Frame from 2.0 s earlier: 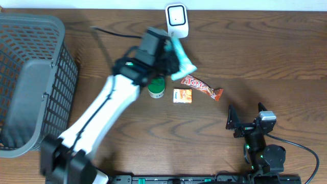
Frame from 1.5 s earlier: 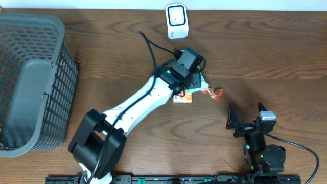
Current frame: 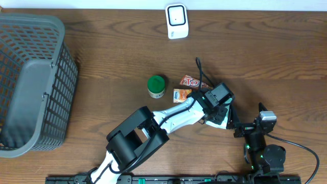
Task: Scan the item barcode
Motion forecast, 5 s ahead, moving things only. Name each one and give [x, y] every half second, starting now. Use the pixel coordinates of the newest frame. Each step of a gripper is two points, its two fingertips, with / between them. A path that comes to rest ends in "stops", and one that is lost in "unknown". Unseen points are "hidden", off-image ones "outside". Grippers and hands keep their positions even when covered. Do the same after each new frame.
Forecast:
light teal wipes packet: [220, 112] [215, 107] [212, 103] stops
robot's left gripper: [215, 115]/[219, 116] [205, 104]/[215, 108] [205, 82]/[227, 92] [161, 26]/[194, 36] [65, 12]/[114, 17] [43, 19]/[86, 23] outside/[36, 43] outside/[32, 57] outside/[40, 67] outside/[44, 66] outside/[44, 66]
robot's right gripper: [232, 105]/[258, 103] [232, 105]/[258, 103] [232, 105]/[258, 103] [232, 105]/[258, 103] [230, 105]/[256, 103] [230, 101]/[254, 103] [218, 73]/[241, 77] [203, 103]/[226, 112] [197, 107]/[217, 117] [203, 99]/[221, 110] [202, 94]/[219, 104]

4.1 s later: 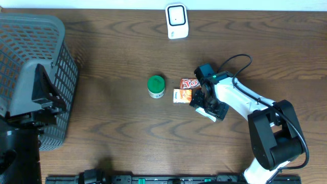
light teal wipes packet: [212, 103] [211, 103] [210, 103] [209, 102] [203, 98] [185, 78] [187, 68] [187, 65] [191, 63] [197, 69] [203, 80]
robot's left gripper: outside/[40, 67] outside/[44, 66] outside/[44, 66] outside/[43, 69] outside/[43, 69] [0, 83]/[45, 71] [2, 85]/[47, 72] [2, 85]/[47, 72] [7, 88]/[50, 75] [13, 93]/[55, 80] [25, 104]/[64, 92]
robot's right gripper: [197, 106]/[216, 116] [203, 96]/[221, 107] [202, 94]/[219, 104] [201, 101]/[210, 106] [200, 97]/[202, 98] [184, 83]/[185, 83] [185, 73]/[186, 73] [186, 69]/[186, 70] [187, 68]/[187, 69] [203, 60]/[203, 60] [202, 84]/[202, 84]

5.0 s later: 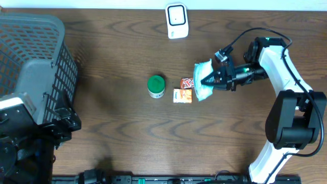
light teal wipes packet: [203, 80] [195, 87] [187, 94] [186, 69] [187, 35] [182, 19] [176, 17] [174, 17] [174, 20] [184, 28] [229, 56]
robot's left gripper: [25, 104]/[64, 92] [28, 108]/[67, 96] [33, 114]/[70, 101] stops
robot's right gripper: [202, 84]/[202, 84] [181, 103]/[181, 103] [183, 103]/[183, 103] [196, 84]/[196, 84] [197, 36]/[198, 36] [178, 21]/[179, 21] [176, 14]/[177, 13] [174, 17]/[175, 17] [172, 18]/[173, 17] [179, 35]/[180, 34] [247, 61]/[248, 60]

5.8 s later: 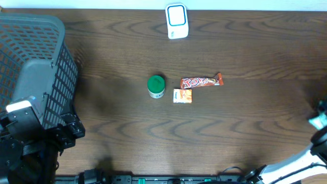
red TOP candy bar: [202, 82] [202, 82] [202, 82] [202, 82] [200, 84] [198, 87] [200, 86] [200, 86] [200, 87] [201, 89] [202, 93]
robot's right gripper: [324, 114]/outside outside [243, 68]/[254, 73] [217, 74]/[226, 77] [209, 73]/[214, 77] [211, 86]/[211, 87] [216, 82]/[219, 83] [215, 73]/[215, 73] [206, 84]/[206, 84] [208, 93]/[208, 93] [205, 82]/[205, 82]

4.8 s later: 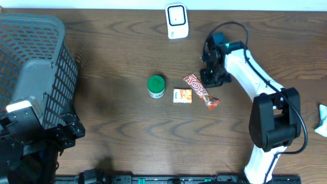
red TOP candy bar: [201, 91] [203, 95] [204, 98] [204, 98] [204, 98] [204, 98] [204, 98] [203, 99] [203, 99] [202, 98] [200, 97]
robot's right gripper: [208, 85]/[208, 85] [201, 87]/[201, 87] [204, 96]/[204, 96] [190, 89]/[208, 86] [189, 89]/[208, 82] [193, 95]/[209, 89] [202, 101]/[213, 97] [201, 101]/[208, 100] [202, 98]/[218, 95] [200, 105]/[215, 99] [201, 104]/[215, 99]

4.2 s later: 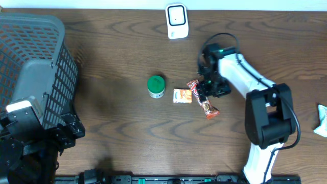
red TOP candy bar: [203, 99] [201, 98] [200, 97] [198, 96] [201, 92] [205, 87] [203, 69] [179, 52] [159, 46] [156, 43] [156, 41]
robot's right gripper: [201, 101]/[217, 96] [204, 107]/[216, 103] [202, 101]/[211, 98] [199, 97]/[199, 97] [204, 99]/[204, 99] [204, 90]/[204, 90] [202, 71]/[202, 71] [177, 55]/[177, 55] [155, 50]/[155, 50] stops

